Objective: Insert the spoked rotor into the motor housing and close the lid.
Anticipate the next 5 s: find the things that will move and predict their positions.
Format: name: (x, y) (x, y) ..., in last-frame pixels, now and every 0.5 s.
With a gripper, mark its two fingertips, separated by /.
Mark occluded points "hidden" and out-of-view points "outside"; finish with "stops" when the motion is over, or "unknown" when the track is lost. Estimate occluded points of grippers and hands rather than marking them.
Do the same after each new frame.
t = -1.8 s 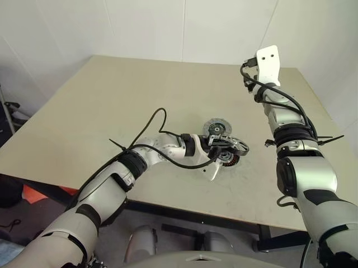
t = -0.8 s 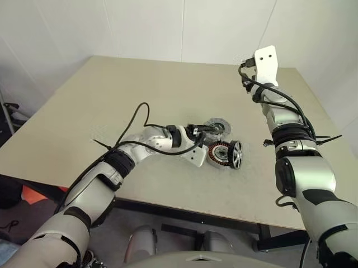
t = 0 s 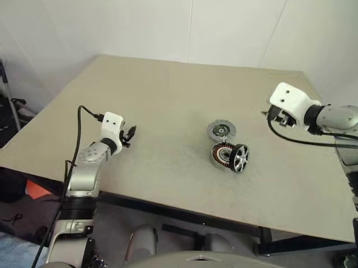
spoked rotor: (239, 159) (238, 159) (236, 156) (236, 156) (238, 158) (237, 160) (237, 161) (236, 161) (234, 162) (232, 160) (231, 158)
left gripper: (136, 126)/(132, 129) (149, 119)/(145, 122) (151, 118)/(147, 122) (146, 118)/(143, 122) (145, 118)/(142, 121) (146, 119)/(142, 122) (147, 121)/(144, 124) (147, 121)/(143, 124) (147, 121)/(143, 124) stops
right gripper: (262, 113)/(265, 110) (248, 147)/(249, 134) (233, 150)/(237, 139) (226, 150)/(229, 142) (219, 140)/(220, 129) (240, 140)/(242, 134) (247, 151)/(247, 137) (240, 154)/(241, 141) (232, 155)/(234, 146) (230, 158)/(233, 143) (229, 158)/(232, 140)

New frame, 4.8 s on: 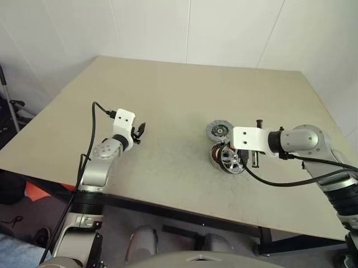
spoked rotor: (232, 159) (231, 155) (229, 154) (227, 155) (226, 155) (226, 156) (226, 156) (227, 156) (226, 156) (225, 154) (223, 148)
round motor housing: (225, 157) (225, 157) (225, 157) (225, 157) (225, 157) (225, 158) (226, 158) (226, 158) (225, 158) (224, 156) (222, 150)
grey hinged housing lid: (220, 131) (220, 131) (220, 131) (220, 131) (220, 131) (220, 132) (222, 132) (223, 132) (222, 132) (226, 130) (235, 129)
right gripper: (230, 159)/(233, 141) (227, 156)/(231, 139) (224, 149)/(227, 134) (220, 137)/(221, 124) (223, 148)/(226, 139) (230, 159)/(231, 144) (236, 163)/(233, 148) (238, 165)/(234, 153) (238, 167)/(234, 155) (234, 167)/(229, 152) (227, 162)/(224, 146)

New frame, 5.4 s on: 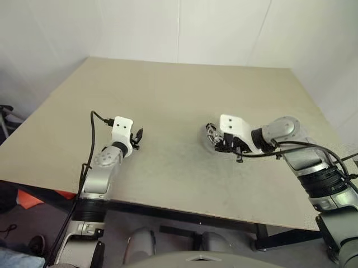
spoked rotor: (217, 136) (208, 138) (196, 147) (198, 151) (200, 151) (198, 150) stops
round motor housing: (215, 139) (206, 140) (196, 149) (198, 153) (199, 154) (197, 153) stops
grey hinged housing lid: (239, 135) (234, 142) (227, 152) (231, 158) (233, 160) (226, 149) (212, 134) (199, 136) (197, 139) stops
left gripper: (143, 128)/(139, 131) (139, 132)/(135, 135) (133, 135)/(130, 138) (136, 130)/(133, 133) (141, 126)/(137, 129) (142, 126)/(139, 129) (138, 128)/(135, 131) (137, 126)/(133, 129) (136, 123)/(133, 126) (136, 120)/(133, 123) (136, 120)/(132, 123)
right gripper: (215, 149)/(215, 130) (200, 145)/(201, 132) (183, 147)/(183, 140) (208, 137)/(211, 131) (241, 147)/(243, 136) (241, 162)/(243, 148) (210, 147)/(214, 133) (195, 146)/(201, 134) (195, 140)/(203, 130) (194, 138)/(204, 126) (189, 143)/(201, 129)

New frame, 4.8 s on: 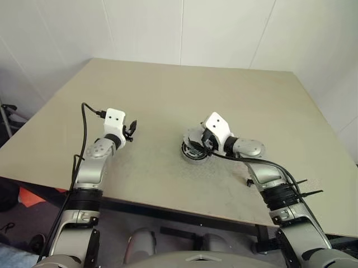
grey hinged housing lid: (197, 138) (198, 140) (198, 141) (198, 141) (199, 142) (199, 141) (199, 141) (199, 142) (199, 145) (200, 147) (197, 143)
right gripper: (189, 142)/(201, 128) (188, 144)/(201, 129) (190, 145)/(201, 131) (188, 147)/(197, 135) (188, 147)/(197, 134) (189, 145)/(200, 132) (190, 143)/(202, 130) (191, 144)/(203, 131) (192, 147)/(202, 135) (192, 150)/(201, 137) (190, 146)/(199, 133)

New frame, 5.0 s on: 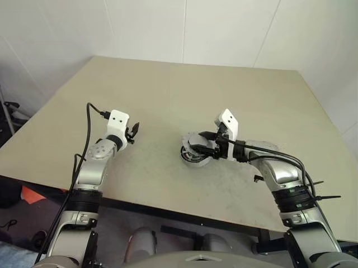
spoked rotor: (195, 152) (202, 156) (204, 158) (206, 161) (208, 163) hidden hidden hidden hidden hidden hidden
round motor housing: (196, 154) (202, 158) (204, 160) (206, 163) (208, 165) (209, 166) (210, 166) (209, 165) (205, 163) (204, 161) (202, 160)
grey hinged housing lid: (197, 143) (203, 150) (205, 153) (207, 157) (209, 160) (210, 161) (211, 161) (209, 160) (206, 158) (204, 157) (203, 156)
left gripper: (139, 122)/(136, 125) (139, 122)/(136, 125) (139, 122)/(136, 125) (138, 122)/(135, 125) (138, 122)/(135, 125) (138, 122)/(135, 125) (138, 123)/(135, 125) (153, 120)/(149, 122) (194, 114)/(190, 113) (199, 133)/(194, 132) (202, 148)/(197, 146)
right gripper: (190, 146)/(199, 133) (197, 154)/(204, 139) (199, 158)/(205, 142) (201, 162)/(206, 146) (203, 166)/(206, 149) (204, 168)/(207, 150) (205, 168)/(208, 150) (204, 167)/(206, 150) (200, 165)/(203, 148) (199, 164)/(202, 147) (197, 162)/(201, 146)

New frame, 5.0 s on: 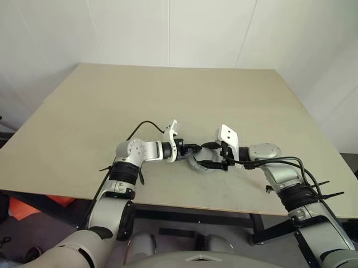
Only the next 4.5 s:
right gripper: (197, 162)/(201, 146) (198, 162)/(203, 143) (199, 161)/(204, 141) (200, 160)/(204, 140) (201, 158)/(206, 136) (210, 133)/(222, 120) (214, 153)/(220, 148) (214, 161)/(218, 159) (210, 162)/(214, 161) (200, 156)/(204, 155)

